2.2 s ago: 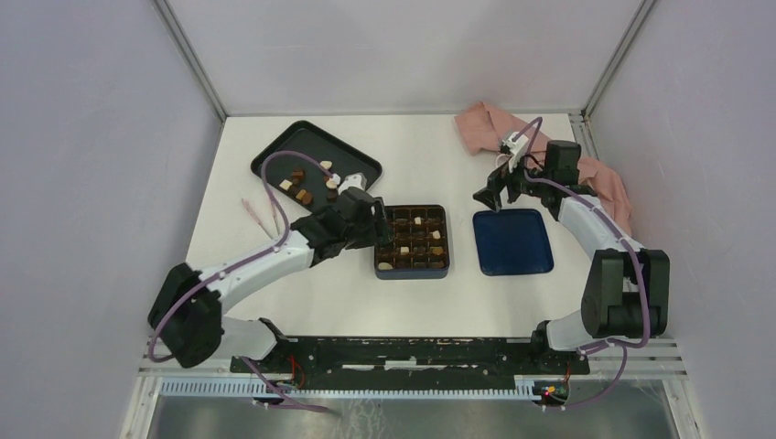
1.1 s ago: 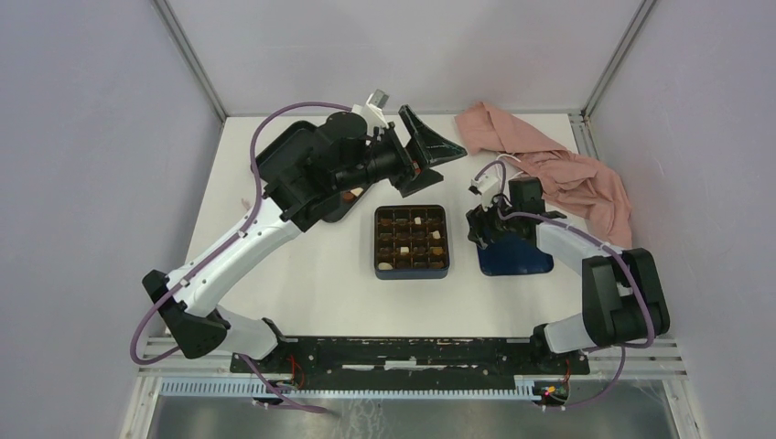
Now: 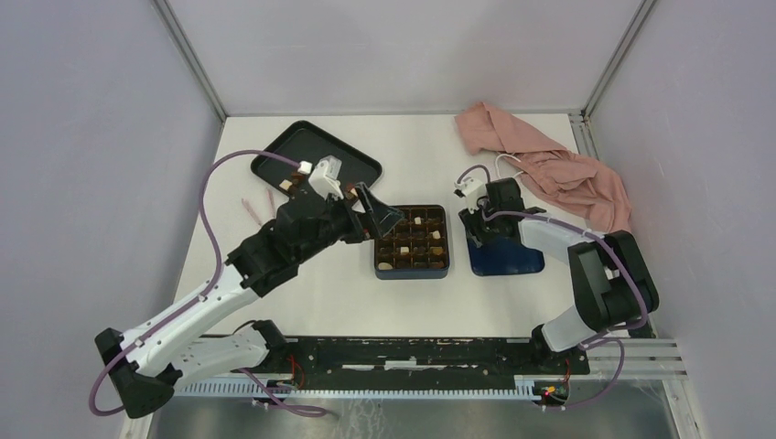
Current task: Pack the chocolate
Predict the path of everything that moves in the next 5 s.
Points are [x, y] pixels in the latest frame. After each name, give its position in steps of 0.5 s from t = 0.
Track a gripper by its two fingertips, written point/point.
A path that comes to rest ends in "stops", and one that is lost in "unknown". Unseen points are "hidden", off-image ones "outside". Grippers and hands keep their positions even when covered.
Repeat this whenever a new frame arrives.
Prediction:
blue square lid: [504, 243] [503, 243] [504, 241] [500, 229] [496, 220] [497, 221] [492, 221] [463, 214] [433, 207] [430, 222] [427, 235]
robot's left gripper: [374, 216]/[401, 212] [352, 222]/[381, 220] [345, 226]/[373, 223] [342, 224]/[370, 221] [337, 224]/[366, 220] [338, 223]/[367, 220] [356, 224]/[383, 234] [377, 204]/[396, 241] [395, 199]/[401, 238] [409, 205]/[410, 228] [404, 226]/[404, 229]
robot's right gripper: [469, 237]/[478, 230] [464, 232]/[474, 223] [466, 234]/[473, 228] [467, 237]/[474, 231] [470, 237]/[471, 237] [469, 236]/[471, 233] [475, 226]/[475, 226] [452, 206]/[452, 206] [436, 228]/[436, 228] [428, 240]/[428, 240] [426, 238]/[426, 238]

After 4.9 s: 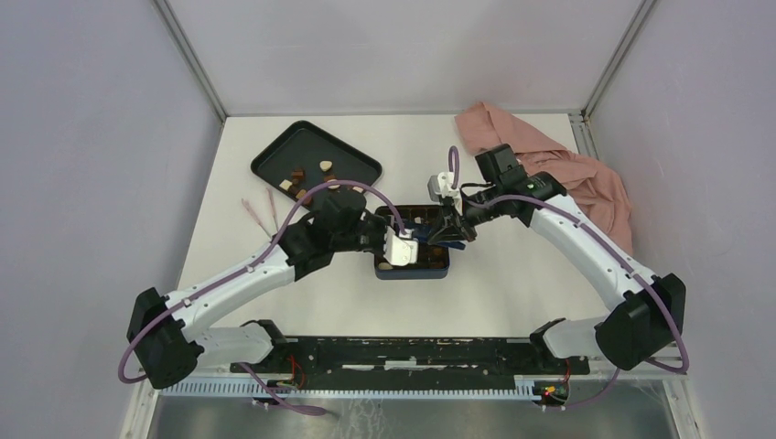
blue square lid: [429, 236] [414, 226] [400, 216] [406, 217] [412, 217] [414, 211] [410, 225] [407, 236] [410, 235] stops
robot's left gripper: [405, 226]/[405, 230] [398, 228]/[398, 232] [371, 216]/[373, 217] [382, 210]/[383, 211] [389, 206]/[389, 206] [355, 179]/[374, 180] [326, 210]/[349, 208] [340, 227]/[356, 222] [355, 235]/[366, 232] [369, 248]/[383, 246] [360, 243]/[380, 241]
robot's right gripper: [426, 239]/[426, 239] [440, 217]/[438, 175] [451, 213]/[456, 176] [446, 222]/[450, 193] [430, 218]/[429, 211] [433, 209]/[433, 208] [420, 226]/[420, 226] [417, 232]/[418, 233] [421, 232]/[422, 232] stops

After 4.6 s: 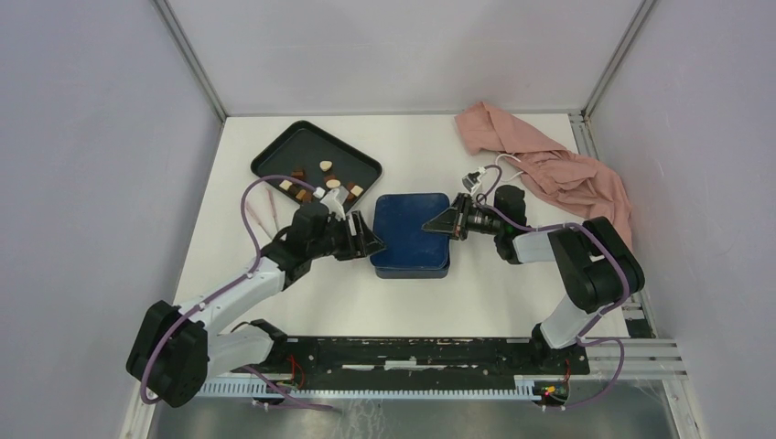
blue chocolate box with compartments: [411, 241] [411, 241] [411, 241] [413, 241] [415, 241] [416, 240] [416, 240] [416, 240] [416, 240] [418, 234] [420, 228]
robot's left gripper: [368, 247]/[385, 245] [358, 245]/[378, 242] [359, 249]/[379, 247] [363, 253]/[381, 250] [372, 252]/[389, 250] [378, 246]/[395, 246] [378, 243]/[396, 243] [378, 243]/[395, 244] [376, 243]/[397, 244] [377, 243]/[397, 244] [382, 238]/[398, 238]
robot's right gripper: [423, 226]/[423, 227] [423, 230]/[423, 230] [423, 228]/[424, 229] [425, 230]/[426, 231] [427, 228]/[429, 230] [435, 218]/[445, 222] [451, 208]/[459, 197] [407, 293]/[405, 290] [407, 280]/[406, 278] [410, 267]/[409, 263] [415, 266]/[413, 262]

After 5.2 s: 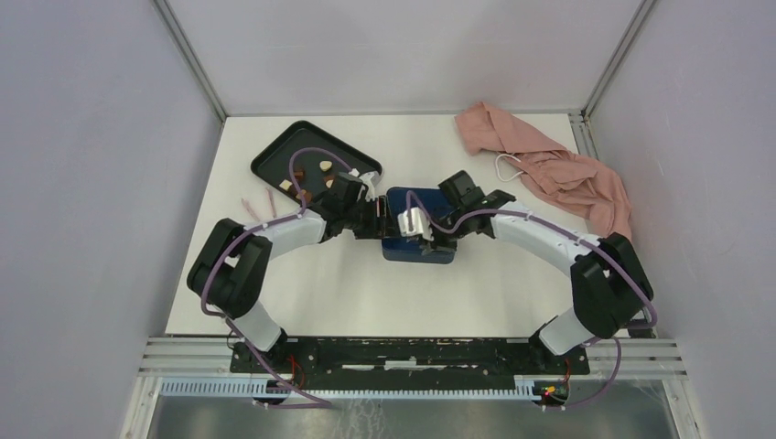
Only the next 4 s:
blue square lid: [421, 221] [425, 222] [430, 223] [430, 223] [433, 225] [453, 239] [463, 253] [451, 258] [439, 264]
blue chocolate box with compartments: [421, 226] [425, 227] [430, 228] [430, 228] [433, 230] [453, 244] [463, 258] [451, 263] [439, 269]
robot's left gripper: [383, 236]/[399, 235] [388, 233]/[403, 231] [392, 231]/[406, 230] [393, 231]/[405, 230] [393, 234]/[403, 232] [432, 273]/[443, 273] [409, 246]/[429, 250] [347, 259]/[362, 259] [350, 257]/[367, 258]
robot's right gripper: [422, 251]/[421, 248] [437, 189]/[438, 188] [442, 189]/[442, 188] [405, 186]/[405, 185] [431, 202]/[433, 197] [513, 215]/[516, 211] [490, 237]/[493, 233] [459, 202]/[459, 197] [491, 300]/[491, 299]

